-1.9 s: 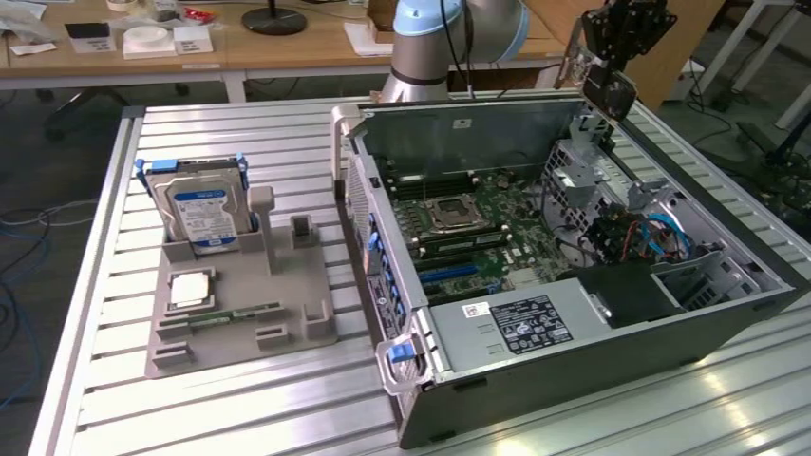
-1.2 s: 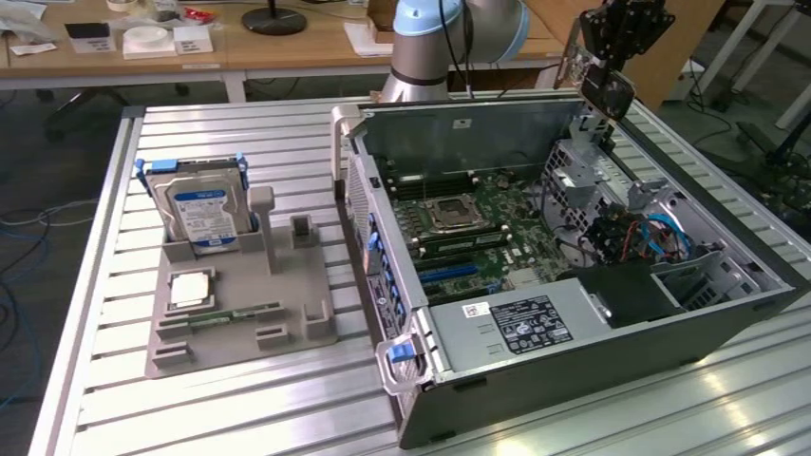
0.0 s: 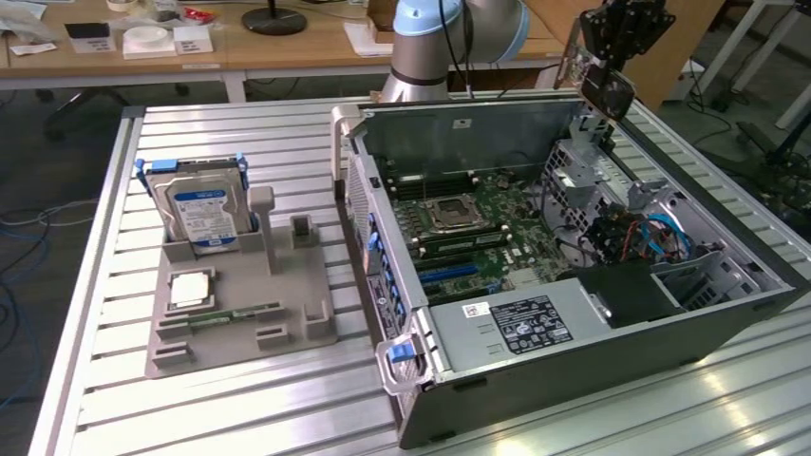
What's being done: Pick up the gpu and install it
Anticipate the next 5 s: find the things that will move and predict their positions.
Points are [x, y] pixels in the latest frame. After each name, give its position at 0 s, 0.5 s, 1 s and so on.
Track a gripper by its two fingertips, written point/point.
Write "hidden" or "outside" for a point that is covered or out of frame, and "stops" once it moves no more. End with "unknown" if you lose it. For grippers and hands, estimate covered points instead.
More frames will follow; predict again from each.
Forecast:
graphics card: [598, 82] [598, 82] [598, 81] [597, 79] [599, 78] [602, 77] [606, 82] [611, 86] [616, 90] [620, 93] [622, 95]
gripper: [608, 78]/[598, 79] [608, 78]/[599, 79] [607, 78]/[597, 78] [606, 75]/[596, 75] [608, 71]/[598, 72] [612, 74]/[602, 75] [617, 77]/[606, 78] [622, 82]/[612, 83] [628, 86]/[617, 87] stops

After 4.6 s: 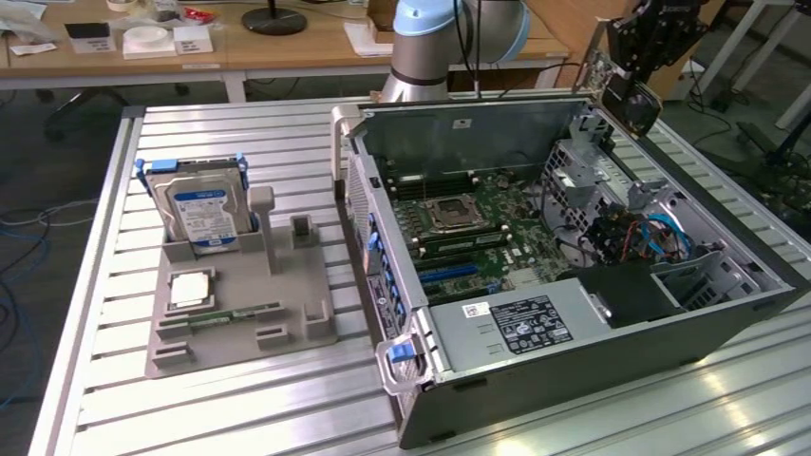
graphics card: [621, 94] [622, 96] [623, 97] [624, 99] [627, 103] [630, 107] [631, 111] [630, 116] [628, 120] [624, 125] [618, 130]
gripper: [631, 89]/[621, 90] [631, 89]/[621, 90] [632, 91]/[621, 92] [633, 95]/[623, 96] [636, 100]/[625, 101] [640, 104]/[630, 105] [642, 108]/[631, 109] [641, 111]/[630, 112] [641, 115]/[629, 116] [636, 120]/[625, 121] [630, 125]/[619, 126]

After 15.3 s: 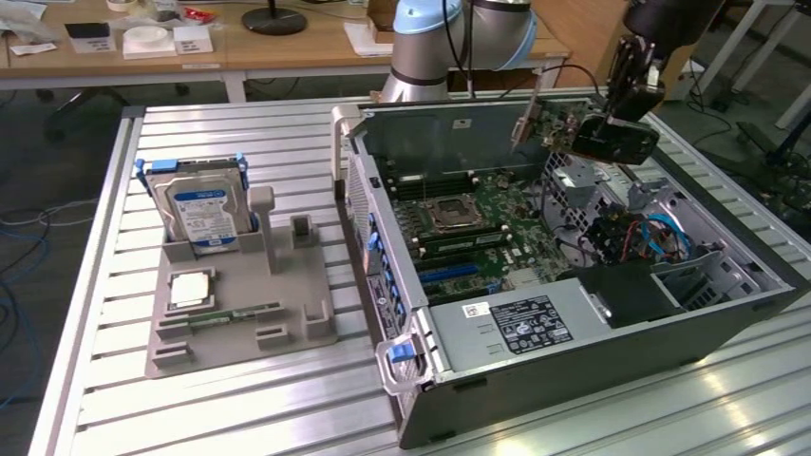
graphics card: [584, 132] [583, 133] [583, 133] [583, 134] [583, 135] [583, 136] [583, 136] [583, 137] [571, 139] [561, 140] [554, 141]
gripper: [602, 127]/[603, 135] [601, 127]/[603, 135] [600, 127]/[604, 135] [599, 126]/[604, 135] [598, 126]/[604, 135] [597, 126]/[604, 135] [596, 126]/[603, 135] [596, 127]/[603, 135] [583, 128]/[590, 137] [573, 129]/[580, 138] [566, 130]/[573, 139]

